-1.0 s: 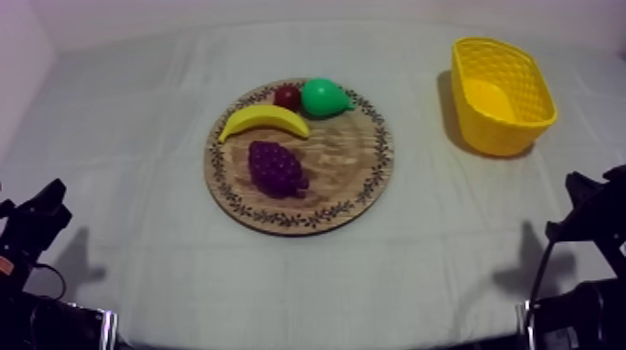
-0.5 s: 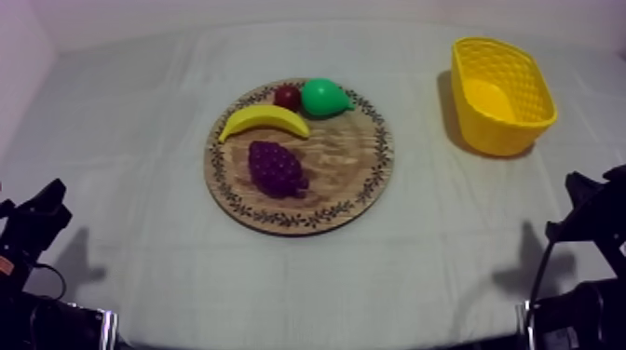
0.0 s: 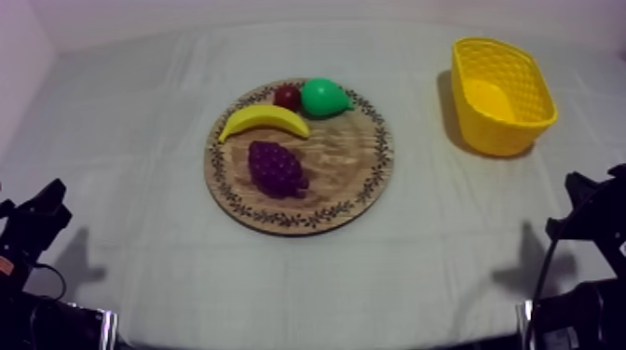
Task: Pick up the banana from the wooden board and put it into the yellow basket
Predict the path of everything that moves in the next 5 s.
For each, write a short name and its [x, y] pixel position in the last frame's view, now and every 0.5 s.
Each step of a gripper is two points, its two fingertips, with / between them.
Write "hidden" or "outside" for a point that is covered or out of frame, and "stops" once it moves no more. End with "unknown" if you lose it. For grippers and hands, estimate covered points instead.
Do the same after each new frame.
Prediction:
yellow banana: [264, 119] [264, 119] [264, 119] [264, 119] [264, 119] [264, 119] [264, 119] [264, 119] [266, 119] [266, 120] [279, 113]
green pear: [325, 98] [325, 98] [325, 98] [325, 98] [325, 98] [325, 98] [325, 98] [325, 98] [325, 98] [325, 98] [339, 102]
small dark red fruit: [287, 98] [287, 98] [287, 98] [287, 98] [287, 98] [287, 98] [287, 98] [287, 98] [287, 98] [288, 98] [306, 95]
robot's right gripper: [571, 178]/[571, 177] [569, 175]/[570, 175] [592, 100]/[593, 100] outside outside [377, 25]/[381, 16] [318, 86]/[328, 38] [264, 106]/[271, 51] [243, 114]/[251, 66] [253, 128]/[261, 86] [267, 123]/[270, 106]

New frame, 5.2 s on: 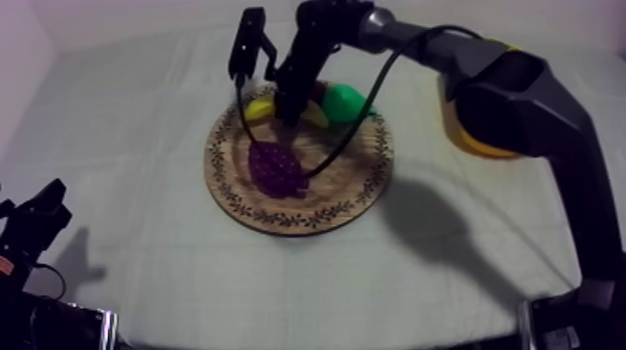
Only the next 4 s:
yellow banana: [285, 109] [338, 59] [434, 19] [473, 34] hidden hidden hidden hidden hidden
green pear: [345, 104] [347, 116] [353, 130] [345, 115] [351, 127] [352, 131] [349, 128] stops
small dark red fruit: [314, 94] [301, 112] [301, 110] [304, 98] [304, 104] [304, 105] [304, 103] stops
robot's right gripper: [280, 116]/[282, 99] [332, 67]/[335, 48] [431, 16]/[440, 1] [469, 45]/[479, 34] [475, 71]/[497, 53] [482, 69]/[514, 48] [509, 102]/[530, 87] [556, 141]/[560, 140] [561, 172]/[562, 172]

